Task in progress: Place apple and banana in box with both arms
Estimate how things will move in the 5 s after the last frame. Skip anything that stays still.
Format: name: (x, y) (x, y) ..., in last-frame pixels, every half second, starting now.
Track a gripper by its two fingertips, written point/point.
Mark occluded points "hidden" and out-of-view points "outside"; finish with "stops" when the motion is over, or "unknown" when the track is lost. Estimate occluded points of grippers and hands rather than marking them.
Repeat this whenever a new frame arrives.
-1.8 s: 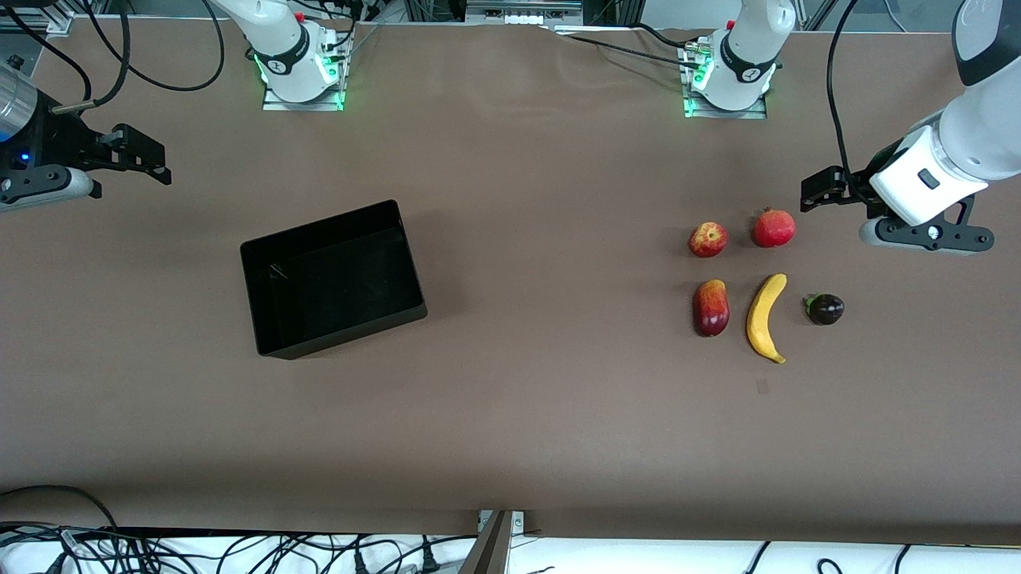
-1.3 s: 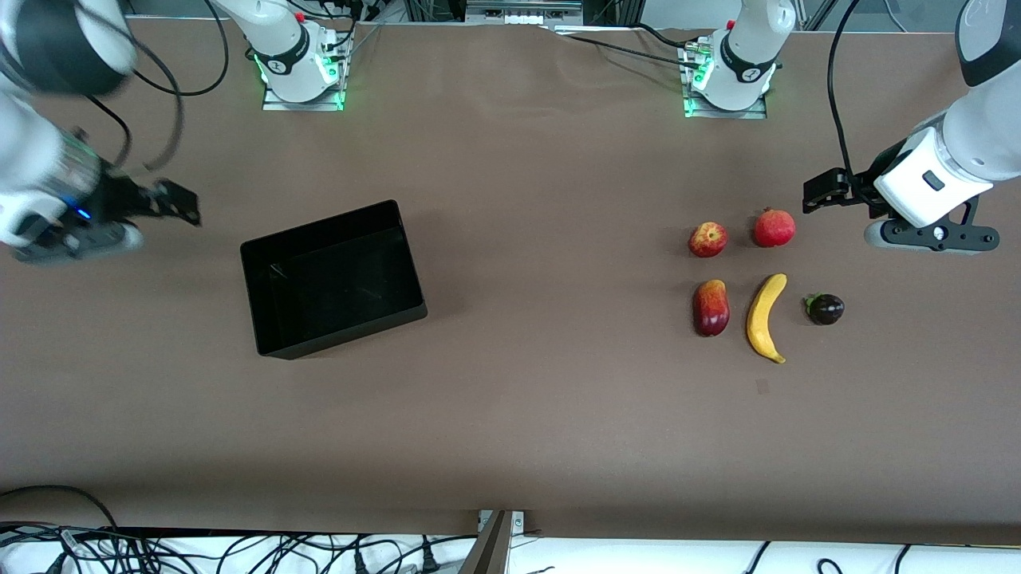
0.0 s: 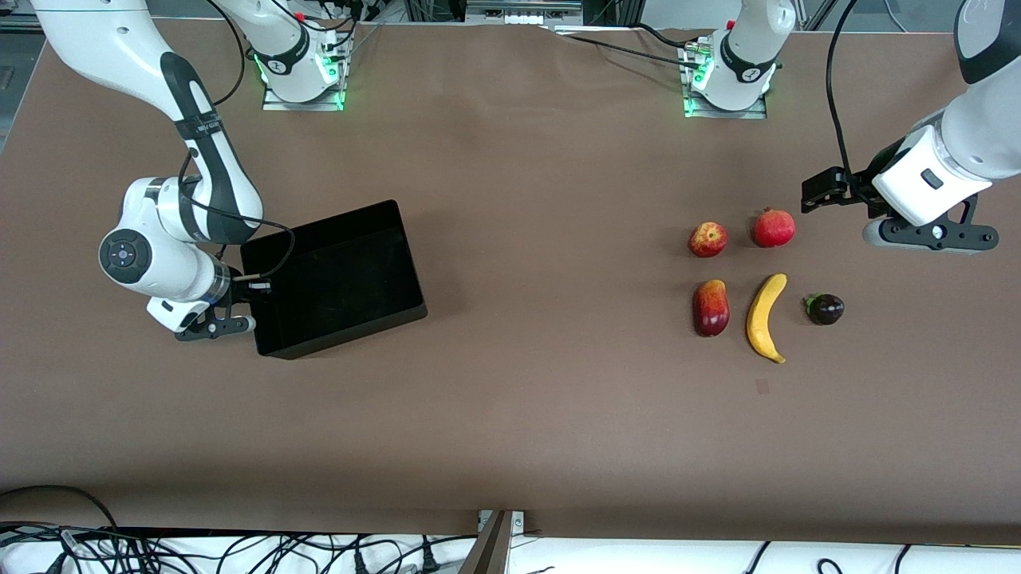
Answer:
black box: (333, 279) (348, 301) (464, 295) (580, 266) (598, 265) stops
robot's left gripper: (804, 207)/(865, 212) (804, 207)/(865, 212) (801, 207)/(862, 213) (791, 210)/(850, 216) (777, 215)/(834, 223) (744, 228)/(797, 237) (702, 249)/(745, 257) (692, 240)/(733, 248) (694, 242)/(721, 247) (694, 225)/(727, 230) (619, 241)/(648, 245)
robot's right gripper: (253, 300)/(263, 298) (272, 306)/(274, 306) (381, 289)/(384, 289) (506, 257)/(509, 257) (517, 262)/(521, 262) (469, 281)/(505, 282) (278, 240)/(335, 237) (151, 177)/(207, 170) (139, 175)/(199, 169) (128, 183)/(191, 177) (125, 189)/(189, 185)

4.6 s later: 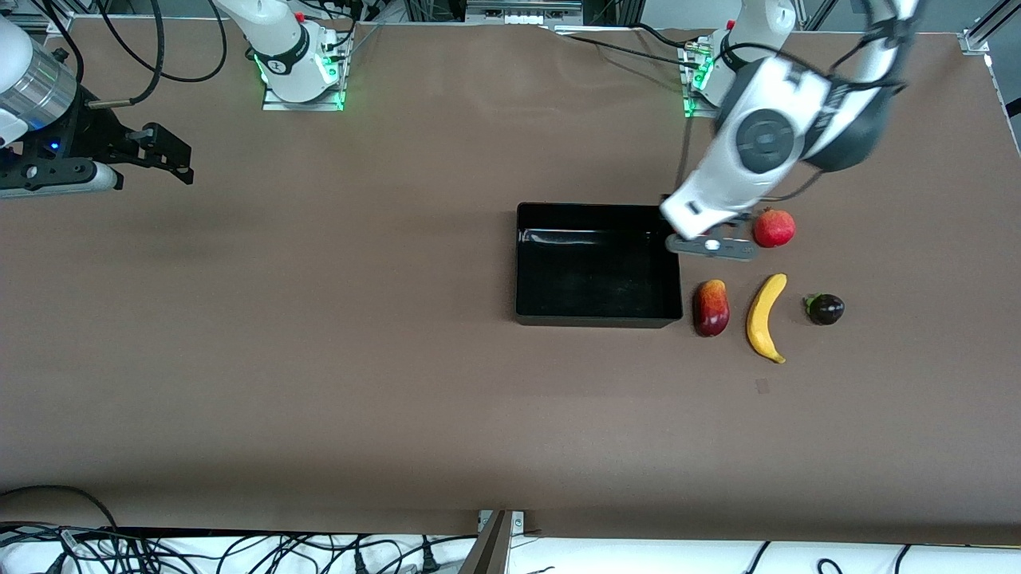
yellow banana: (764, 317) (764, 317) (764, 317) (764, 317) (764, 317) (763, 316) (759, 302) (687, 276) (588, 261) hidden hidden
robot's left gripper: (676, 222)/(710, 226) (612, 243)/(640, 246) (609, 241)/(651, 244) (716, 271)/(766, 281) (737, 306)/(778, 321) (739, 303)/(763, 312) (759, 298)/(775, 304) (655, 257)/(672, 261) (561, 248)/(576, 252) (538, 255)/(556, 259) (593, 275)/(641, 281)

